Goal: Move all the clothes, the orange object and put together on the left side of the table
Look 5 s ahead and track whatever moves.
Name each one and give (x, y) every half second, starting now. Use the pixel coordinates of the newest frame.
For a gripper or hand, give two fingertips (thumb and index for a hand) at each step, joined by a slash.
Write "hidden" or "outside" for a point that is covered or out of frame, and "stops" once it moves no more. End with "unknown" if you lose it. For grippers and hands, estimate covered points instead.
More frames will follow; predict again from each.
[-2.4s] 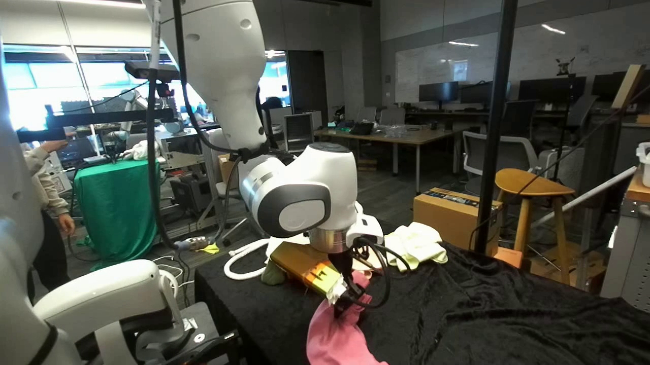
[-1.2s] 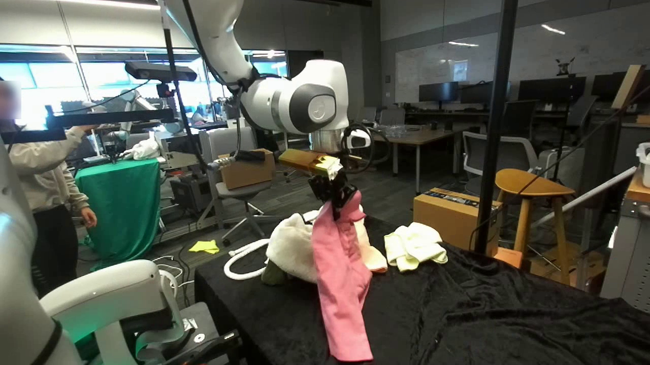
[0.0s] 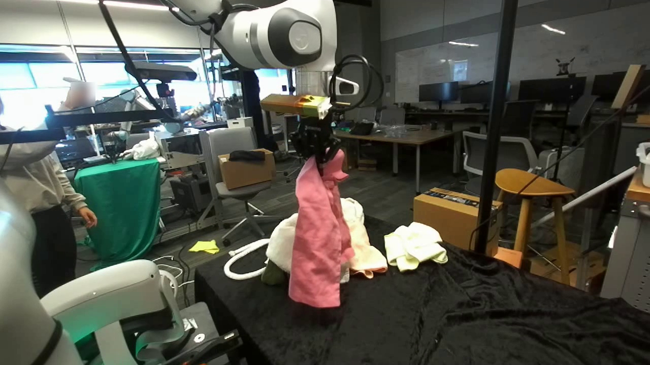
pink cloth: (320, 233) (301, 225) (286, 225) (276, 225) (272, 229) (271, 237) (271, 243) (271, 249) (268, 251) stops
human hand on the left: (83, 89)/(92, 92) (84, 89)/(93, 93) (86, 92)/(94, 96) (91, 96)/(100, 99) (99, 106)/(107, 109) (108, 119)/(117, 122) (111, 127)/(120, 129) (110, 129)/(118, 132) (110, 128)/(118, 130) (108, 124)/(116, 126) (110, 122)/(119, 124)
human hand on the right: (95, 220)/(93, 228) (95, 220)/(92, 227) (94, 220)/(91, 227) (91, 218)/(89, 225) (92, 217)/(89, 224) (91, 217)/(89, 224) (92, 215)/(90, 222) (97, 210)/(96, 217) (100, 207)/(97, 214) stops
gripper: (320, 176)/(314, 175) (306, 168)/(300, 166) (288, 170)/(283, 168) (273, 172)/(268, 170) (265, 179)/(260, 177) (259, 195)/(255, 193) (265, 212)/(261, 210) (268, 230)/(265, 227) (263, 237)/(259, 235) (265, 233)/(254, 225) (274, 225)/(258, 215)

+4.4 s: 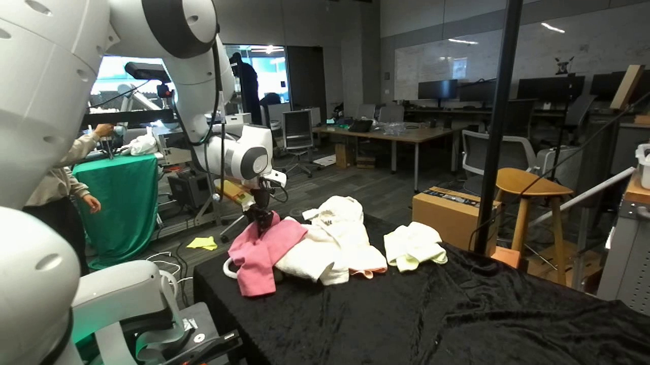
human hand on the left: (108, 125)/(116, 127) (110, 122)/(118, 124) (114, 121)/(122, 123) (123, 122)/(133, 123) (130, 126)/(142, 125) (129, 134)/(139, 132) (134, 132)/(142, 130) (139, 132)/(146, 129) (141, 132)/(148, 130) (145, 133)/(152, 131) (152, 135)/(159, 133)
human hand on the right: (100, 205)/(97, 212) (101, 205)/(99, 212) (104, 207)/(102, 214) (107, 210)/(105, 218) (107, 215)/(105, 222) (108, 217)/(106, 224) (106, 217)/(104, 224) (108, 216)/(106, 224) (113, 215)/(111, 222) (116, 212)/(114, 219) (124, 206)/(122, 213)
gripper: (261, 234)/(252, 228) (273, 228)/(256, 217) (281, 210)/(264, 200) (304, 194)/(285, 185) (354, 190)/(331, 181) (397, 198)/(367, 190) (406, 210)/(373, 206) (388, 202)/(357, 199) (372, 200)/(344, 197) (348, 202)/(322, 199) (338, 202)/(314, 198)

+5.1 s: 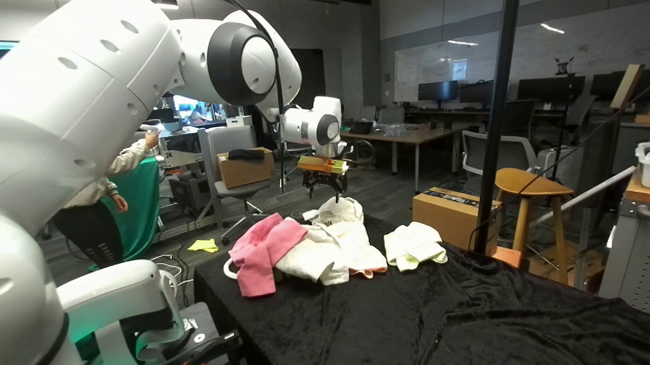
human hand on the left: (152, 135)/(159, 133) outside outside outside outside outside outside outside outside outside (127, 123)/(137, 123)
gripper: (337, 201)/(314, 198) (331, 200)/(309, 196) (331, 202)/(310, 197) (338, 204)/(317, 200) (342, 212)/(320, 209) (340, 214)/(324, 212) (335, 212)/(332, 212) (338, 213)/(335, 213) (352, 209)/(349, 209) (341, 209)/(338, 210) (335, 198)/(332, 199)

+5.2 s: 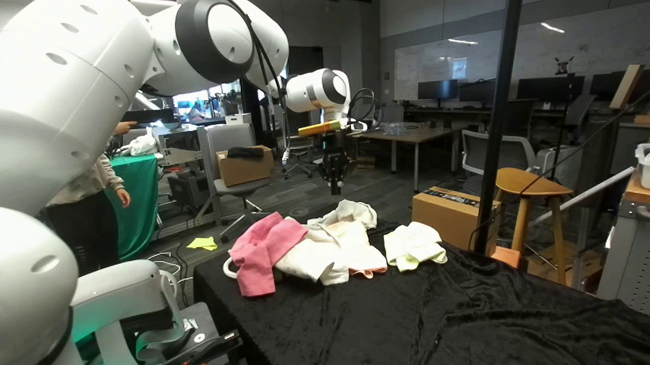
human hand on the left: (127, 123)/(137, 123) (133, 133)/(143, 132) (139, 143)/(150, 142) (145, 153)/(155, 151) outside outside outside outside outside outside outside
gripper: (339, 194)/(336, 195) (370, 192)/(357, 191) (403, 196)/(376, 190) (427, 212)/(400, 203) (427, 226)/(400, 216) (425, 233)/(398, 222) (430, 239)/(404, 227) (427, 243)/(401, 230) (426, 247)/(401, 234) (425, 244)/(409, 235) (416, 245)/(414, 244)

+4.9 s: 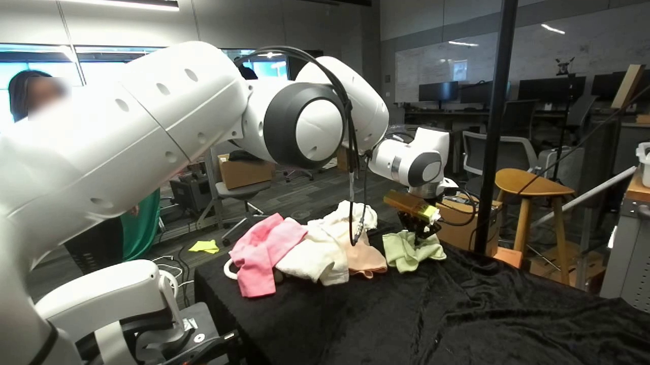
pale green cloth: (412, 249) (406, 248) (384, 229) (352, 206) (319, 202) (309, 206) (309, 208) stops
human hand on the left: outside outside outside (100, 124)/(109, 125) (99, 125)/(108, 125) (103, 135)/(113, 135) (107, 138)/(117, 139) (110, 136)/(120, 137) (114, 135)/(123, 135) (110, 125)/(119, 125) (105, 115)/(115, 116)
gripper: (417, 245)/(414, 244) (410, 239)/(406, 237) (389, 216)/(386, 214) (358, 193)/(355, 191) (326, 185)/(324, 183) (314, 189)/(312, 187) (310, 204)/(308, 202) (313, 205)/(311, 202) (314, 197)/(313, 195) (312, 199)/(306, 191) (326, 206)/(309, 188)

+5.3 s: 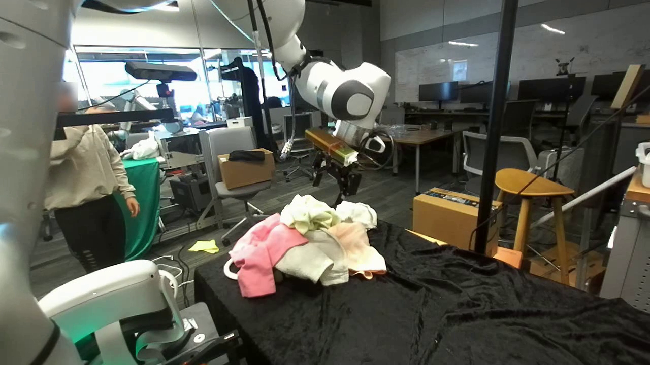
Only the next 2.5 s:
human hand on the left: (103, 108)/(113, 109) (65, 97)/(77, 96) (28, 85)/(41, 83) (12, 87)/(23, 89) (4, 91)/(13, 94) outside
human hand on the right: (139, 208)/(136, 217) (140, 209)/(136, 218) (140, 210)/(136, 219) (139, 212)/(135, 220) (138, 215)/(134, 223) (130, 223)/(124, 232)
gripper: (338, 204)/(317, 187) (346, 178)/(321, 163) (349, 158)/(323, 140) (340, 177)/(312, 152) (341, 211)/(308, 180) (375, 235)/(325, 209)

